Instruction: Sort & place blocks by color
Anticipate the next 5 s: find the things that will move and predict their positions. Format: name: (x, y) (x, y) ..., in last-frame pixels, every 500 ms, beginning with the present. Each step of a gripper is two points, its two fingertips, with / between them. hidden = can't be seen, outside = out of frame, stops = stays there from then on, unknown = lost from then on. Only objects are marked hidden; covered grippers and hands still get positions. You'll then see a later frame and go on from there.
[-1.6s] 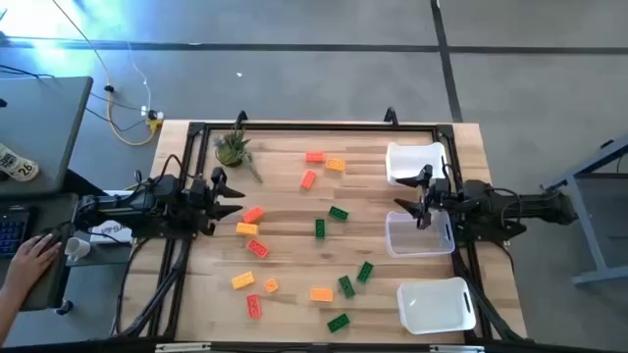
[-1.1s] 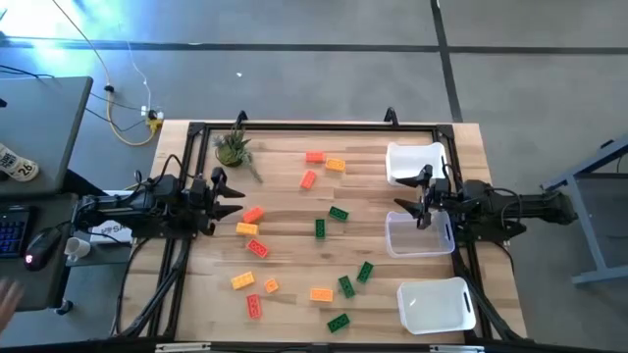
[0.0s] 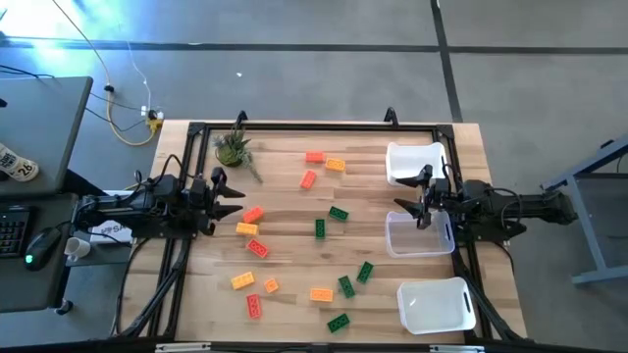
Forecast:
robot's right gripper: (393, 199)/(395, 181) (393, 199)/(395, 181) (393, 199)/(395, 181) (393, 199)/(395, 181) (393, 199)/(395, 181) (393, 199)/(395, 181) (393, 199)/(395, 181) (393, 199)/(395, 181) (400, 185)/(402, 170) (411, 173)/(411, 159) (417, 169)/(417, 156)

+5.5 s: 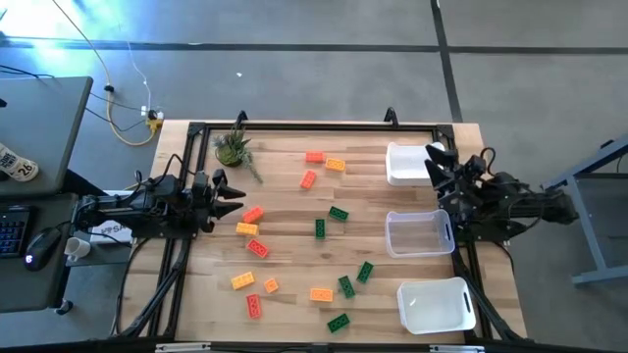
green toy brick: (339, 213) (339, 213) (339, 213) (339, 213) (339, 213) (339, 213) (339, 213) (339, 212) (346, 198) (354, 184) hidden
robot's right gripper: (423, 160)/(424, 146) (392, 162)/(398, 149) (362, 175)/(370, 162) (341, 189)/(349, 175) (336, 205)/(344, 190) (336, 216)/(343, 202) (337, 221)/(344, 207) (339, 217)/(342, 211) (341, 208)/(345, 203) (369, 175)/(375, 170) (405, 158)/(412, 156)

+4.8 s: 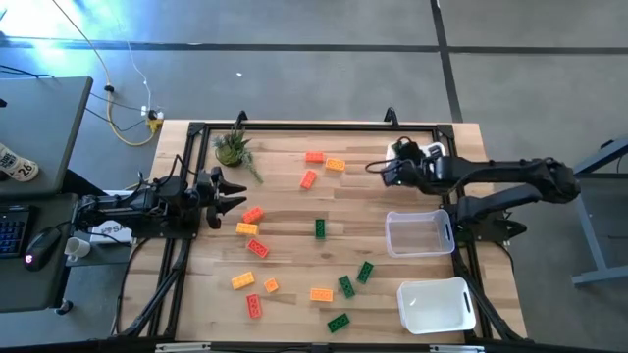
robot's left gripper: (247, 190)/(247, 199) (247, 190)/(247, 198) (247, 190)/(247, 198) (247, 189)/(247, 198) (246, 183)/(246, 196) (245, 184)/(244, 199) (255, 193)/(253, 208) (264, 225)/(257, 240) (262, 243)/(255, 256) stops
robot's right gripper: (399, 156)/(405, 154) (408, 163)/(415, 160) (411, 161)/(419, 159) (405, 161)/(420, 157) (403, 159)/(418, 155) (390, 159)/(404, 155) (370, 157)/(383, 152) stops

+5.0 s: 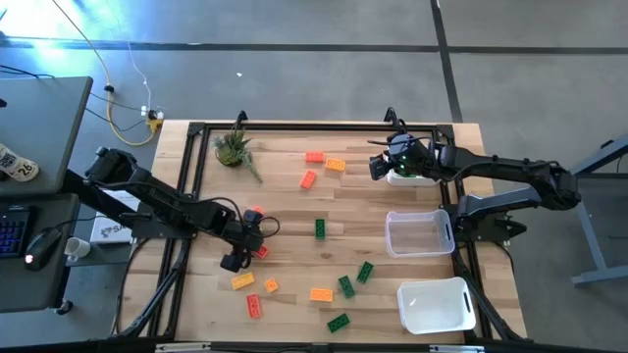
red toy brick: (257, 248) (261, 247) (271, 244) (288, 238) (297, 231) (306, 227) (309, 227) (313, 223) stops
robot's left gripper: (258, 244)/(252, 257) (258, 244)/(256, 252) (273, 242)/(271, 249) (292, 237)/(290, 244) (299, 229)/(297, 236) (305, 228)/(304, 233) (309, 230)/(307, 235) (314, 226)/(311, 231) stops
robot's right gripper: (371, 158)/(383, 153) (368, 160)/(380, 155) (351, 177)/(359, 169) (346, 206)/(351, 195) (333, 214)/(332, 198) (323, 228)/(320, 209) (320, 236)/(314, 216) (319, 234)/(314, 215) (318, 230)/(314, 215) (318, 229)/(315, 219) (318, 229)/(315, 221)

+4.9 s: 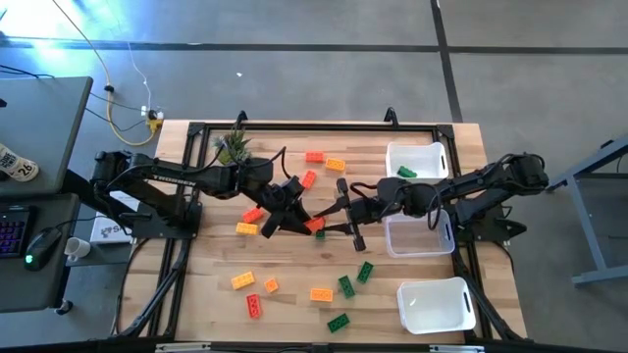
red toy brick: (314, 225) (314, 220) (315, 218) (323, 205) (331, 193) (339, 180) (374, 187) (404, 202) (415, 212) (416, 222) (413, 231)
robot's left gripper: (315, 224)/(312, 229) (318, 218)/(314, 227) (318, 212)/(314, 222) (318, 196)/(315, 206) (317, 179)/(316, 189) (311, 154)/(314, 165) (306, 149)/(311, 160) (307, 147)/(311, 159) (306, 149)/(309, 160) (299, 156)/(303, 167) (289, 165)/(294, 175)
robot's right gripper: (318, 229)/(315, 221) (317, 225)/(315, 218) (317, 223)/(316, 216) (320, 220)/(320, 214) (328, 205)/(330, 199) (343, 182)/(346, 178) (377, 190)/(380, 187) (409, 194)/(412, 190) (414, 208)/(418, 204) (415, 221)/(419, 217) (414, 230)/(420, 224)

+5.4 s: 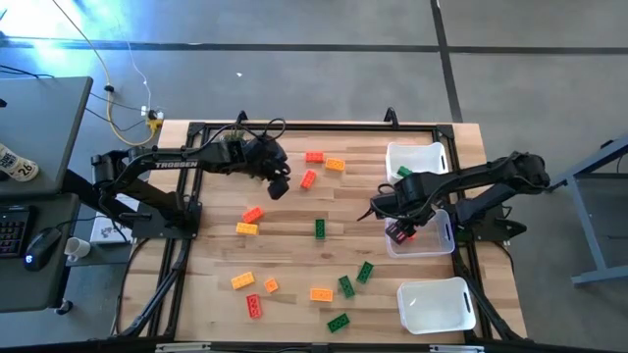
robot's left gripper: (284, 169)/(289, 179) (275, 172)/(280, 182) (262, 170)/(267, 180) (257, 178)/(260, 189) (256, 199)/(259, 211) (247, 213)/(247, 226) (239, 219)/(238, 232) (238, 221)/(236, 233) (241, 222)/(240, 234) stops
robot's right gripper: (412, 232)/(421, 224) (411, 233)/(421, 225) (407, 232)/(417, 225) (388, 214)/(398, 206) (383, 212)/(389, 201) (366, 208)/(373, 197) (358, 201)/(365, 191) stops

